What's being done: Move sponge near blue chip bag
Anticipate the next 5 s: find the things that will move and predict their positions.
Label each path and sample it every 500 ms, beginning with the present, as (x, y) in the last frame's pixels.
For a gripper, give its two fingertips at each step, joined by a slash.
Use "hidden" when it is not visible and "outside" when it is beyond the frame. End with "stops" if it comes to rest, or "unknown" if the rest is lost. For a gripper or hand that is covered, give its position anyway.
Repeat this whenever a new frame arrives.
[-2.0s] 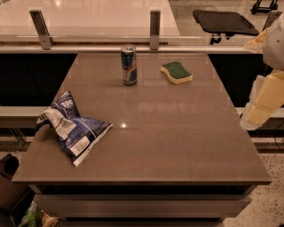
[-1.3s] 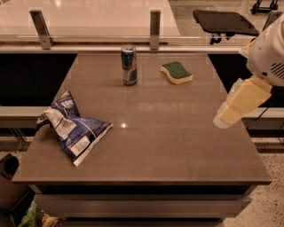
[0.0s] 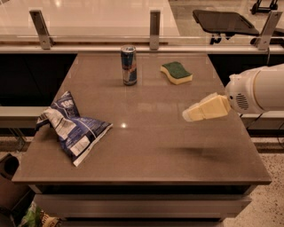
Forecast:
robot gripper: (185, 117)/(189, 111) (183, 107)/(188, 103) (178, 102)/(183, 98) (172, 98)/(177, 95) (163, 92)/(170, 88) (158, 87)/(165, 84) (159, 87)/(167, 84) (161, 84)/(172, 80) (163, 81)/(176, 77) (165, 79)/(180, 73) (167, 76)/(183, 70)

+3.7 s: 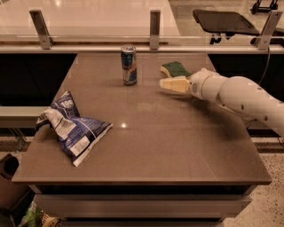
green and yellow sponge: (176, 73) (175, 72) (174, 72) (173, 71) (174, 69) (175, 66) (179, 63) (182, 59) (186, 56) (191, 54) (195, 56)
robot gripper: (161, 83)/(174, 79) (163, 81)/(177, 75) (166, 78)/(181, 72) (167, 75)/(183, 69) (168, 73)/(184, 67) (170, 70)/(185, 64) (173, 67)/(189, 60) (176, 64)/(192, 57) (181, 61)/(197, 54) (186, 60)/(203, 54) (190, 62)/(208, 53)

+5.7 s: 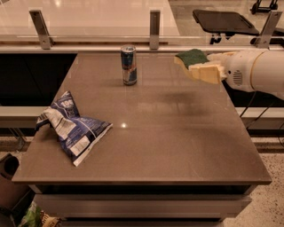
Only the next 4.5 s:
green and yellow sponge: (194, 64) (188, 72) (179, 80) (171, 87) (164, 98) (156, 110) (148, 120) (142, 125) (139, 128) (137, 130)
robot gripper: (190, 70)/(208, 58) (186, 79)/(203, 65) (178, 87)/(194, 72) (171, 95)/(186, 79) (165, 106)/(178, 89) (158, 119)/(170, 100) (151, 129)/(161, 109) (147, 134)/(154, 113) (145, 137)/(151, 115) (144, 140)/(148, 117)

